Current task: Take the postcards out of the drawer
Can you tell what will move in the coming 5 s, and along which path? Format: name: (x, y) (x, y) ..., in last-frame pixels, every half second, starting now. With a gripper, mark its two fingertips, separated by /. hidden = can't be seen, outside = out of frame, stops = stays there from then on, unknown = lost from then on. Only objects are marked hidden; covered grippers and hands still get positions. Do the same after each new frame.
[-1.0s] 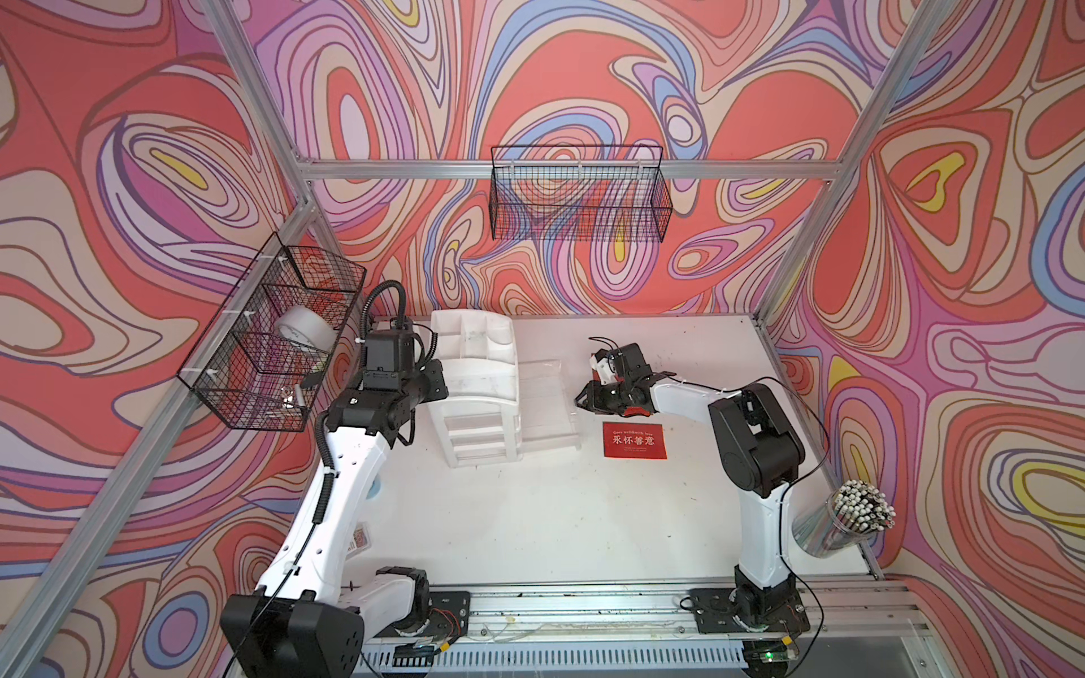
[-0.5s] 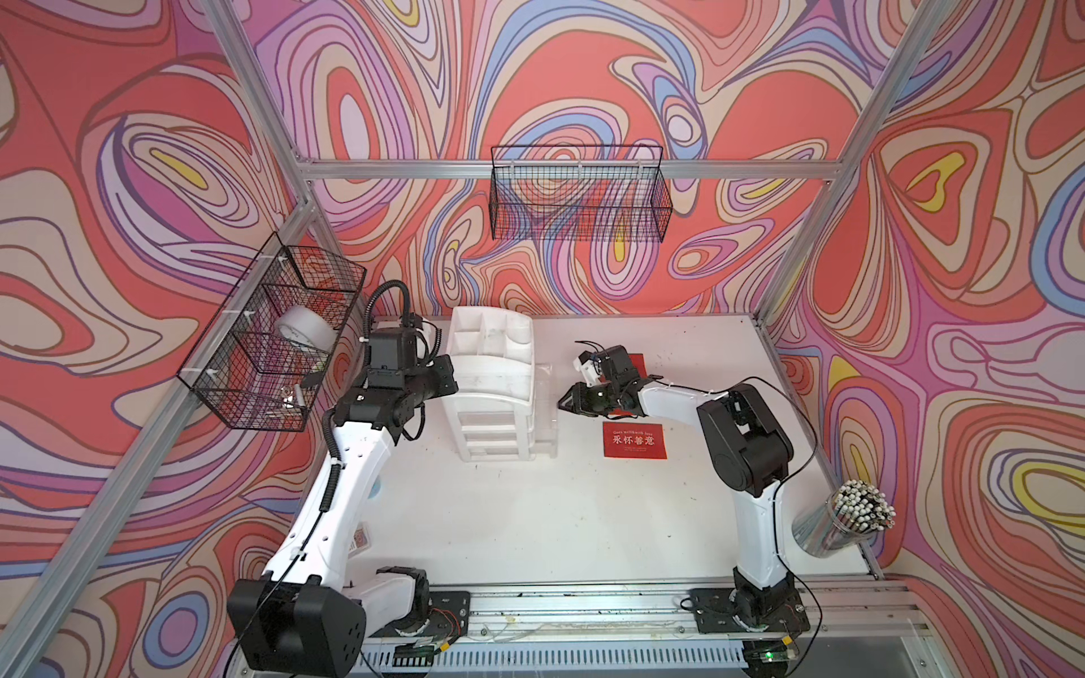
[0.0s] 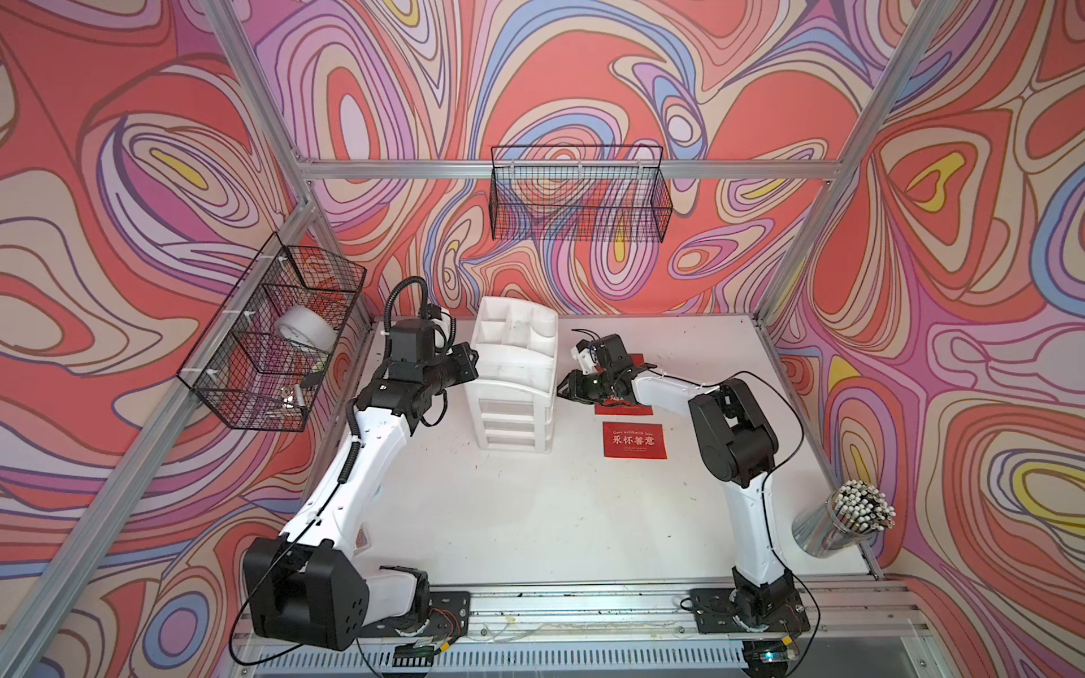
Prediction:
white plastic drawer organizer: (514, 373) (527, 364) (537, 358) stops
robot's left gripper: (477, 355)/(479, 354) (499, 338)/(502, 337) (504, 335)/(506, 335) (503, 336)/(506, 335) (505, 339)/(513, 337) (498, 337)/(513, 334) (471, 330)/(495, 327) (425, 329)/(461, 324) (399, 338)/(448, 331) (392, 411)/(434, 400) (398, 417)/(440, 408)
robot's right gripper: (554, 392)/(561, 394) (571, 370)/(578, 373) (573, 362)/(580, 365) (571, 360)/(579, 363) (574, 359)/(582, 363) (578, 355)/(587, 358) (607, 353)/(619, 355) (656, 348)/(682, 352) (695, 343)/(733, 351) (702, 364)/(742, 374) (699, 378)/(739, 386)

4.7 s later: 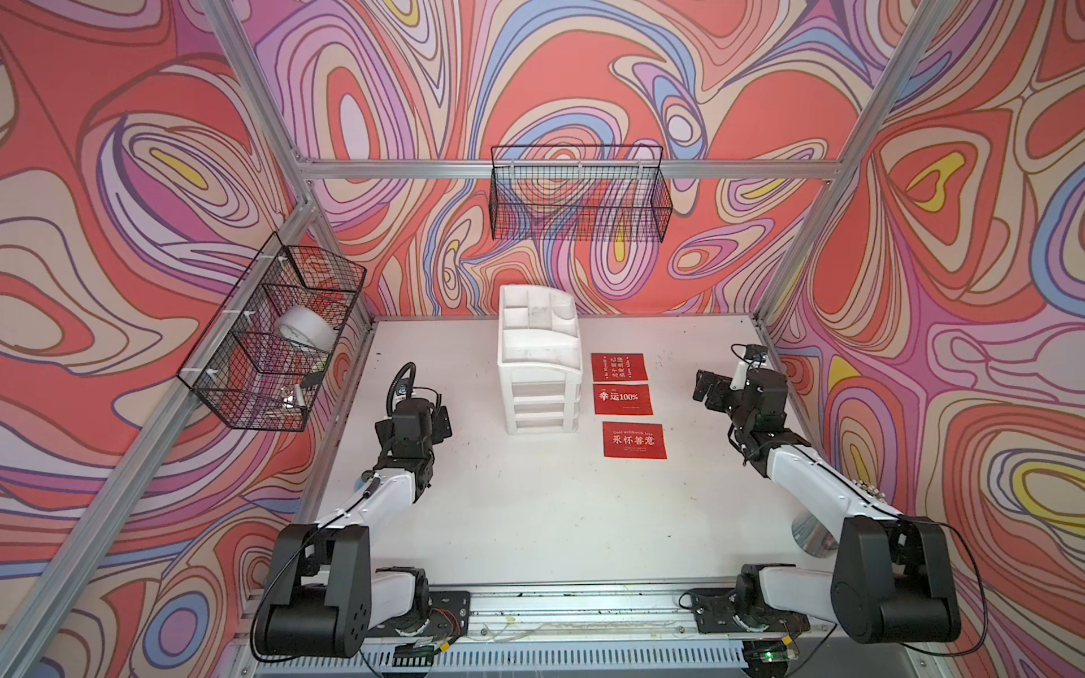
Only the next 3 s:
robot's left gripper: (392, 418)/(435, 407) (401, 413)/(443, 405) (411, 408)/(453, 406) (419, 407)/(460, 407) (430, 412)/(470, 417) (418, 403)/(459, 402) (417, 404)/(457, 403)
robot's right gripper: (700, 372)/(739, 382) (699, 379)/(739, 387) (696, 383)/(735, 388) (692, 392)/(730, 396) (683, 400)/(720, 401) (688, 390)/(726, 393) (688, 390)/(726, 394)

